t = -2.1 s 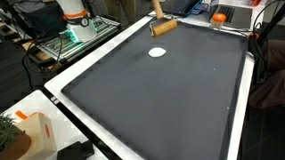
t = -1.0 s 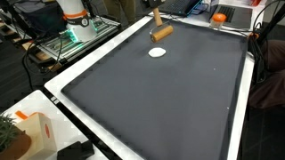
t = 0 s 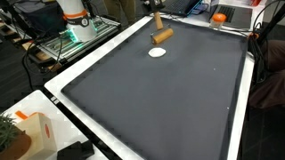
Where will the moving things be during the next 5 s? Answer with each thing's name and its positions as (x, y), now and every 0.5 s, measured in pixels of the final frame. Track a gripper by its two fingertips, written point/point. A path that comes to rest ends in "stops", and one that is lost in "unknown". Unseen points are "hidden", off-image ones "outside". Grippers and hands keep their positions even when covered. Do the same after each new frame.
wooden roller with handle: (161, 30) (164, 31) (166, 31) (168, 29) (168, 26) (169, 27) (172, 28) (175, 28) (178, 29) (181, 30) (182, 31)
gripper: (152, 10)/(159, 7) (156, 11)/(163, 8) (159, 11)/(165, 8) (162, 6)/(168, 4) (163, 3)/(169, 1) (166, 3)/(171, 1) (170, 6)/(176, 4) (176, 4)/(181, 2) (176, 5)/(181, 3) (179, 6)/(185, 4) (183, 5)/(189, 3)

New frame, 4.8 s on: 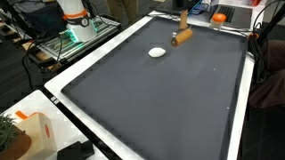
wooden roller with handle: (182, 31) (181, 31) (178, 29) (174, 28) (173, 29) (173, 31) (177, 34) (180, 36) (180, 39) (177, 41) (174, 43)
gripper: (182, 5)/(188, 3) (182, 7)/(188, 5) (180, 4)/(185, 3) (179, 5)/(184, 3) (179, 6)/(183, 4) (177, 9)/(182, 7) (185, 11)/(190, 9) (191, 15)/(195, 13) (192, 20)/(196, 17) (190, 23)/(194, 21) (188, 27)/(192, 24)

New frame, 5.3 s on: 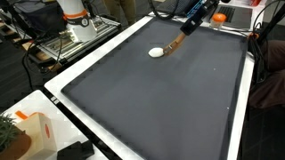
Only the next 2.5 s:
wooden roller with handle: (174, 45) (176, 47) (174, 48) (171, 47) (173, 45) (189, 34)
gripper: (188, 29)/(192, 26) (190, 32)/(194, 29) (187, 36)/(191, 33) (185, 35)/(189, 32) (185, 34)/(189, 31) (205, 10)/(210, 6)

